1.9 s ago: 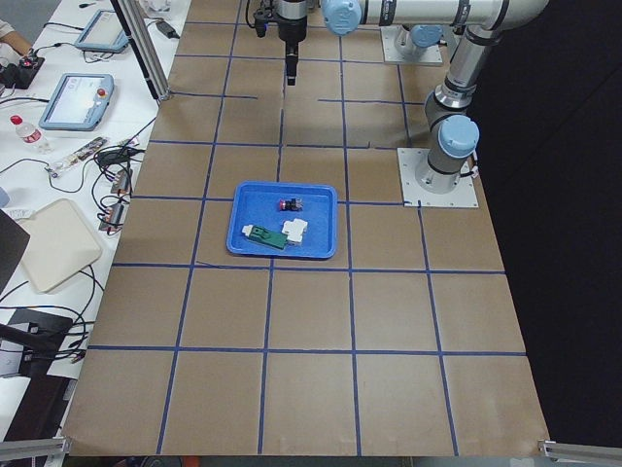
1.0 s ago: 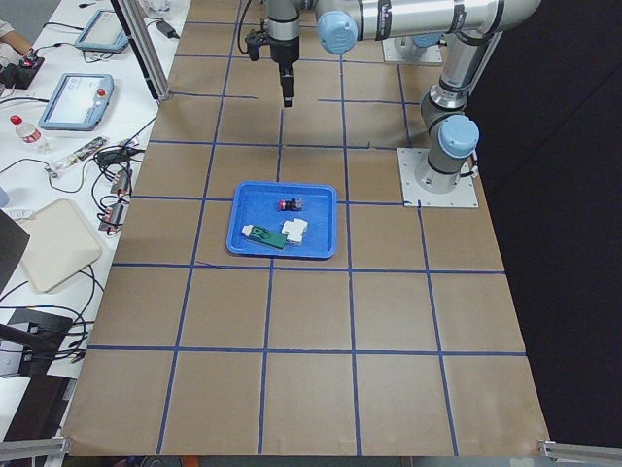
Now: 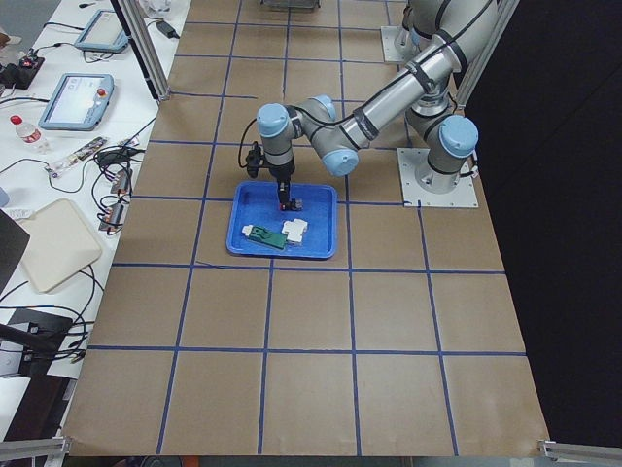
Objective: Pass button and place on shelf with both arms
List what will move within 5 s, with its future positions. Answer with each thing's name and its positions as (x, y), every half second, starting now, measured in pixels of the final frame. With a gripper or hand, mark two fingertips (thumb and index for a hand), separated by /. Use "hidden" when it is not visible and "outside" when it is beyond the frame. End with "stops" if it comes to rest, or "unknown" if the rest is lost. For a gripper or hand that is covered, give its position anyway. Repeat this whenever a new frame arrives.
red and black push button: (290, 204) (290, 204) (287, 202) (280, 197) (269, 151) (257, 104) (258, 70) (264, 42) (271, 13) (273, 9) (275, 7)
operator's hand: (17, 38)/(20, 41) (17, 38)/(20, 41) (17, 38)/(20, 41) (17, 38)/(20, 41) (17, 48)/(17, 52) (17, 59)/(14, 63) (21, 60)/(17, 64) (27, 56)/(22, 60) (32, 53)/(28, 57) stops
robot's left gripper: (289, 205)/(290, 183) (295, 213)/(296, 192) (295, 209)/(296, 199) (286, 206)/(291, 197) (260, 175)/(269, 170) (251, 110)/(262, 110) (253, 52)/(264, 53) (264, 25)/(274, 25) (269, 15)/(279, 15) (269, 10)/(279, 11) (270, 7)/(281, 8)

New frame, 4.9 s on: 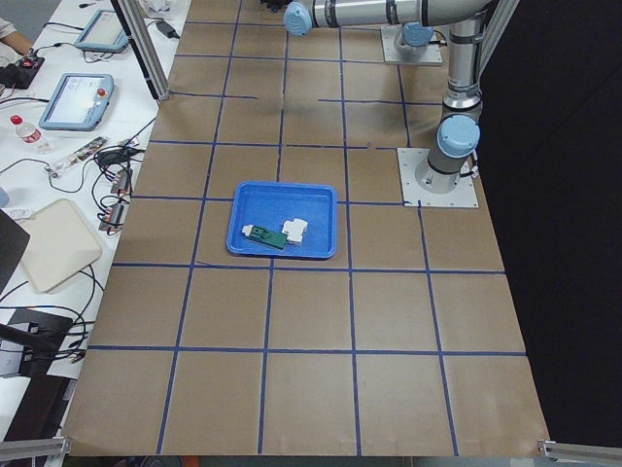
robot's left gripper: (270, 8)/(281, 9) (271, 6)/(281, 7) (272, 5)/(282, 6) (272, 6)/(283, 7) (272, 6)/(283, 7) (272, 6)/(282, 7) (271, 6)/(281, 6) (264, 4)/(287, 6) (263, 13)/(288, 12) (263, 46)/(286, 37) (275, 71)/(296, 57)

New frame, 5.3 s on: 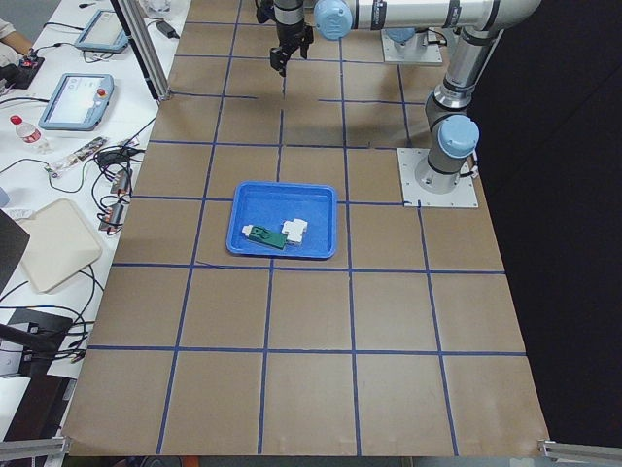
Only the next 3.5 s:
robot's left gripper: (285, 76)/(304, 60) (294, 79)/(302, 59) (294, 79)/(293, 58) stops

